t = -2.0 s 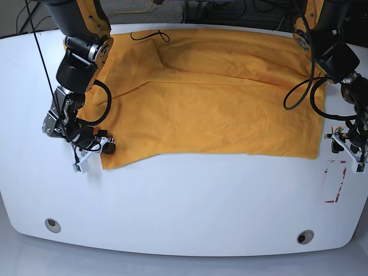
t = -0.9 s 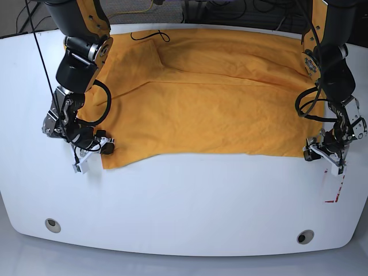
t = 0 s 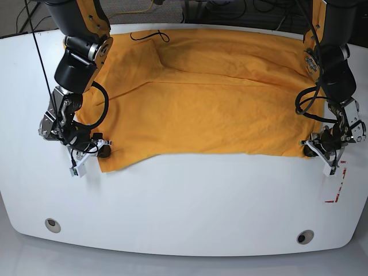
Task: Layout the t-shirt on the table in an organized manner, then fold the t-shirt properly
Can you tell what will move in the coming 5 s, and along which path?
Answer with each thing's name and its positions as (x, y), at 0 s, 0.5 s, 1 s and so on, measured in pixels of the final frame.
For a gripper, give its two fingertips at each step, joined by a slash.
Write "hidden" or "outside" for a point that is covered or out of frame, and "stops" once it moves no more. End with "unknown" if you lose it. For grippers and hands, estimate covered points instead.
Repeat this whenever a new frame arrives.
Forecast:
orange t-shirt: (200, 95) (201, 99) (200, 98) (200, 98) (199, 97) (198, 90) (197, 83) (196, 78) stops
robot's left gripper: (309, 157)/(307, 157) (321, 168)/(320, 168) (329, 155)/(328, 155) (332, 152)/(331, 152) (336, 154)/(335, 154) (334, 140)/(333, 140) (337, 120)/(336, 120) (334, 109)/(333, 108) (334, 100)/(331, 99) (341, 103)/(324, 98) (348, 117)/(330, 111)
robot's right gripper: (108, 155)/(105, 155) (99, 160)/(97, 160) (92, 153)/(89, 153) (82, 153)/(81, 153) (72, 151)/(71, 151) (79, 126)/(78, 126) (81, 108)/(80, 109) (82, 96)/(81, 97) (86, 85)/(83, 86) (84, 78)/(56, 84) (90, 107)/(62, 112)

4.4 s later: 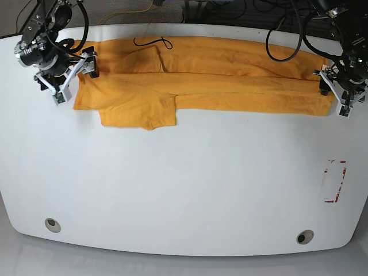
robot's left gripper: (341, 103)/(324, 97) (347, 113)/(330, 108) (351, 128)/(333, 123) (351, 127)/(333, 122) (351, 127)/(333, 122) (351, 127)/(333, 122) (351, 127)/(333, 122) (351, 127)/(333, 122) (349, 123)/(332, 118) stops
robot's right gripper: (92, 77)/(66, 85) (85, 99)/(57, 104) (113, 122)/(87, 126) (124, 117)/(100, 121) (132, 119)/(112, 123) (126, 123)/(124, 123) (130, 124)/(128, 125) (133, 100)/(131, 101) (130, 76)/(128, 77) (125, 103)/(98, 115) (126, 121)/(100, 124)

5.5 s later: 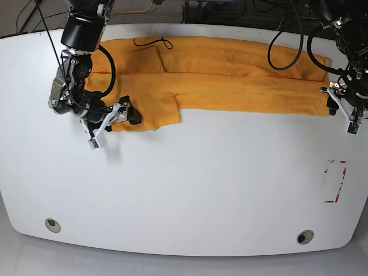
orange t-shirt: (194, 78) (195, 78) (196, 77) (197, 76) (198, 75) (198, 75) (198, 75) (198, 75) (198, 75) (197, 85) (197, 95)
robot's left gripper: (350, 122)/(332, 117) (350, 122)/(332, 117) (348, 120)/(331, 115) (348, 120)/(331, 115) (348, 120)/(331, 115) (348, 120)/(331, 115) (348, 120)/(331, 115) (345, 106)/(328, 102) (330, 96)/(320, 94) (320, 86)/(311, 85) (311, 98)/(301, 95)
robot's right gripper: (138, 121)/(117, 125) (135, 118)/(134, 118) (140, 124)/(138, 124) (148, 106)/(147, 107) (144, 77)/(137, 83) (143, 63)/(128, 76) (137, 73)/(120, 85) (133, 69)/(127, 72) (116, 68)/(110, 71) (105, 82)/(99, 85) (102, 94)/(96, 96)

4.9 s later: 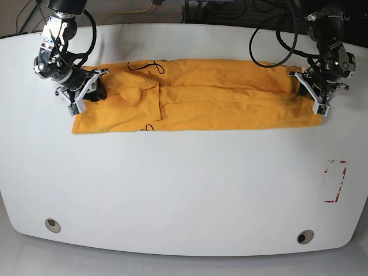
orange t-shirt: (197, 95) (197, 95) (197, 95) (197, 95) (196, 95) (195, 95) (191, 95) (187, 95) (178, 95) (172, 95) (167, 95)
robot's left gripper: (310, 97)/(301, 95) (322, 106)/(304, 102) (342, 107)/(324, 108) (332, 104)/(316, 107) (318, 107)/(302, 107) (307, 106)/(304, 106) (302, 101)/(299, 101) (284, 109)/(281, 108) (260, 108)/(258, 106) (233, 118)/(230, 115) (211, 109)/(209, 107)

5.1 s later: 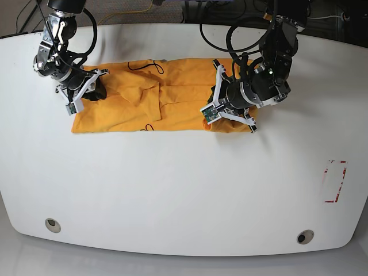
robot's left gripper: (211, 109)/(209, 106) (211, 110)/(209, 107) (200, 116)/(192, 102) (198, 120)/(188, 102) (257, 139)/(243, 128) (258, 121)/(254, 117) (268, 107)/(264, 104) (273, 109)/(269, 106) (268, 120)/(264, 116) (258, 108)/(254, 105) (251, 119)/(247, 115)
robot's right gripper: (104, 94)/(99, 96) (104, 94)/(99, 96) (104, 94)/(99, 96) (105, 93)/(99, 95) (105, 93)/(99, 94) (105, 93)/(99, 94) (105, 94)/(99, 96) (79, 106)/(51, 107) (68, 101)/(48, 94) (72, 97)/(54, 90) (77, 97)/(59, 90)

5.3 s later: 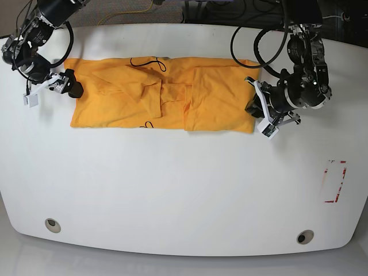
orange t-shirt: (164, 94) (162, 93) (159, 93) (157, 93) (158, 92) (158, 91) (159, 89) (166, 93) (180, 96) (191, 98) (190, 97)
robot's left gripper: (249, 116)/(245, 112) (232, 107)/(229, 103) (233, 107)/(229, 104) (237, 107)/(234, 104) (238, 107)/(235, 104) (238, 107)/(235, 104) (238, 107)/(235, 104) (236, 107)/(232, 104) (230, 108)/(226, 105) (225, 109)/(221, 106) (220, 110)/(217, 106)
robot's right gripper: (78, 97)/(60, 90) (78, 97)/(60, 90) (76, 99)/(59, 90) (77, 105)/(62, 96) (97, 106)/(85, 98) (98, 92)/(95, 90) (93, 95)/(92, 95) (113, 104)/(111, 104) (154, 111)/(153, 112) (183, 117)/(182, 118) (193, 109)/(192, 110)

